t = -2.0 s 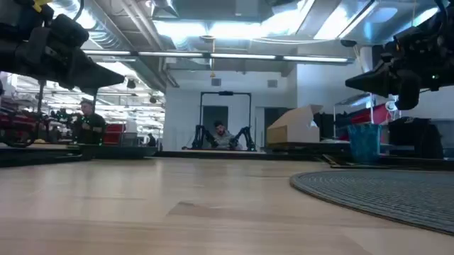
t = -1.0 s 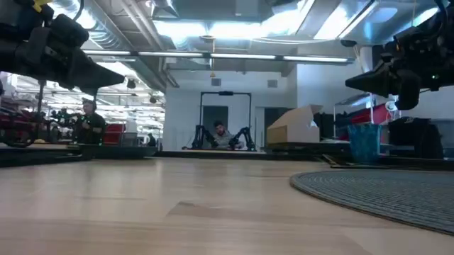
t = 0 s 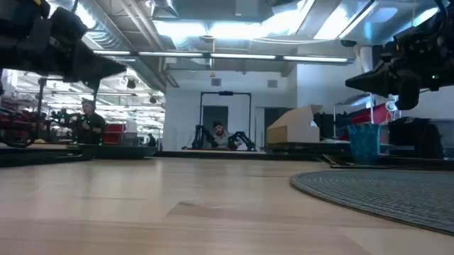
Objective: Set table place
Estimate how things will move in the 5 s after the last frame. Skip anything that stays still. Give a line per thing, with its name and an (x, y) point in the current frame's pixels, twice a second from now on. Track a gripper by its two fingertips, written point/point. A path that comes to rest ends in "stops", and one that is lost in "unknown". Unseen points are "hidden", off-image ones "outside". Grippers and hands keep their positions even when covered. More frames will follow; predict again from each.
black folded cloth napkin: (25, 159) (25, 159) (25, 159) (25, 159) (25, 159) (25, 159) (25, 159) (28, 161) (34, 163) (65, 174) (94, 183)
left gripper: (126, 69)/(126, 67) (93, 69)/(95, 67) (60, 68)/(64, 67) (32, 79)/(38, 78) (20, 96)/(26, 95) outside outside outside (2, 172)/(6, 169) (99, 169)/(104, 168) (163, 168)/(167, 166)

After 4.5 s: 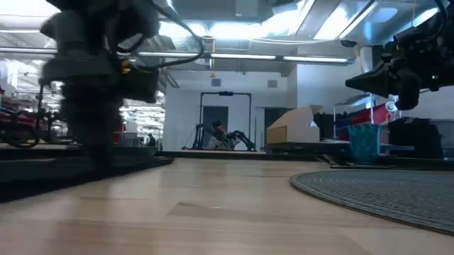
black folded cloth napkin: (65, 174) (94, 183) (95, 183) (104, 184) (118, 188) (118, 188) (129, 188) (231, 181) (224, 179) stops
left gripper: (99, 169)/(104, 168) (163, 168)/(167, 166) (182, 146)/(184, 145) (170, 167)/(173, 166) (193, 154)/(196, 153) (104, 160)/(111, 159) (148, 174)/(154, 173) (213, 173)/(218, 171) (167, 156)/(172, 155) (130, 150)/(136, 147) (141, 125)/(146, 123)
right gripper: (345, 84)/(347, 81) (345, 84)/(347, 81) (345, 84)/(347, 81) (345, 84)/(347, 81) (345, 84)/(347, 81) (345, 84)/(347, 81) (345, 83)/(347, 81) (345, 78)/(347, 75) (353, 60)/(354, 57) (350, 42)/(352, 40) (329, 22)/(332, 20)

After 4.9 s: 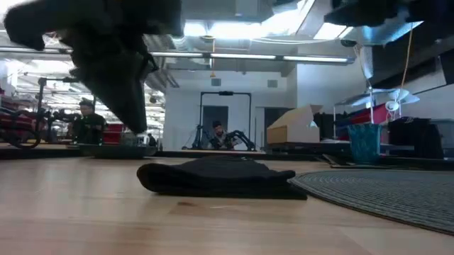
black folded cloth napkin: (221, 178) (221, 178) (221, 178) (221, 178) (221, 178) (221, 178) (221, 178) (223, 178) (223, 178) (223, 179) (238, 135)
left gripper: (138, 133)/(143, 131) (150, 93)/(157, 91) (123, 77)/(138, 78) (95, 105)/(121, 110) (126, 135)/(155, 134) (126, 142)/(157, 137) (132, 151)/(163, 142) (137, 170)/(170, 159) (139, 186)/(170, 172) (141, 193)/(156, 182) (190, 98)/(196, 91)
right gripper: (324, 20)/(327, 17) (349, 32)/(354, 30) (363, 43)/(369, 42) (359, 50)/(366, 49) (359, 53)/(366, 52) (360, 56)/(366, 55) (361, 58)/(367, 57) (362, 62)/(368, 61) stops

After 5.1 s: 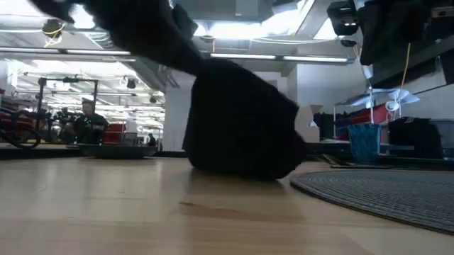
black folded cloth napkin: (241, 124) (247, 132) (236, 138) (228, 142) (227, 145) (227, 148) (226, 153) (225, 158) (223, 158) stops
left gripper: (201, 74)/(206, 68) (227, 89)/(231, 84) (231, 101)/(235, 98) (221, 108)/(223, 106) (220, 113)/(223, 111) (219, 118)/(222, 116) (218, 120)/(222, 118) (215, 124)/(221, 123) (210, 137)/(216, 136) (205, 151)/(211, 149) (210, 154)/(215, 152)
right gripper: (362, 64)/(368, 62) (362, 64)/(368, 62) (362, 64)/(368, 62) (362, 64)/(368, 62) (363, 70)/(369, 68) (364, 76)/(369, 74) (364, 78)/(370, 76) (360, 76)/(365, 75) (349, 73)/(354, 71) (338, 69)/(343, 67) (334, 67)/(338, 66)

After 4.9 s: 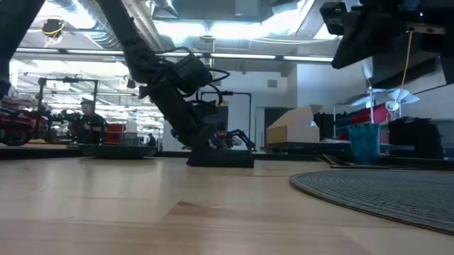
black folded cloth napkin: (221, 158) (221, 158) (222, 161) (140, 163) (75, 165) stops
left gripper: (206, 154)/(211, 152) (228, 152)/(232, 150) (215, 159)/(221, 158) (116, 161)/(124, 157) (37, 154)/(47, 148) (39, 124)/(49, 120) (35, 131)/(46, 126) (33, 139)/(44, 133) (21, 163)/(33, 155) (10, 172)/(20, 164) (0, 177)/(8, 169)
right gripper: (334, 67)/(338, 66) (332, 68)/(336, 67) (331, 68)/(336, 67) (331, 66)/(335, 64) (314, 71)/(317, 69) (240, 104)/(240, 100) (194, 131)/(193, 127) (178, 158)/(176, 152) (167, 151)/(166, 147) (167, 155)/(165, 149) (168, 163)/(167, 154)

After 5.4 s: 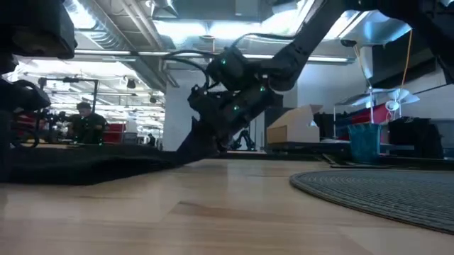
left gripper: (0, 177)/(8, 169) (0, 177)/(8, 169) (0, 177)/(8, 169) (2, 160)/(14, 152) (14, 151)/(26, 144) (26, 142)/(37, 136) (47, 135)/(56, 130) (80, 132)/(87, 129) (109, 131)/(114, 129) (120, 140)/(125, 138) (129, 147)/(134, 145)
right gripper: (169, 166)/(167, 160) (164, 162)/(162, 159) (145, 133)/(145, 130) (145, 146)/(144, 142) (144, 145)/(143, 142) (143, 144)/(142, 141) (138, 137)/(136, 133) (125, 120)/(124, 115) (112, 109)/(111, 104) (94, 124)/(93, 119) (80, 136)/(79, 130)

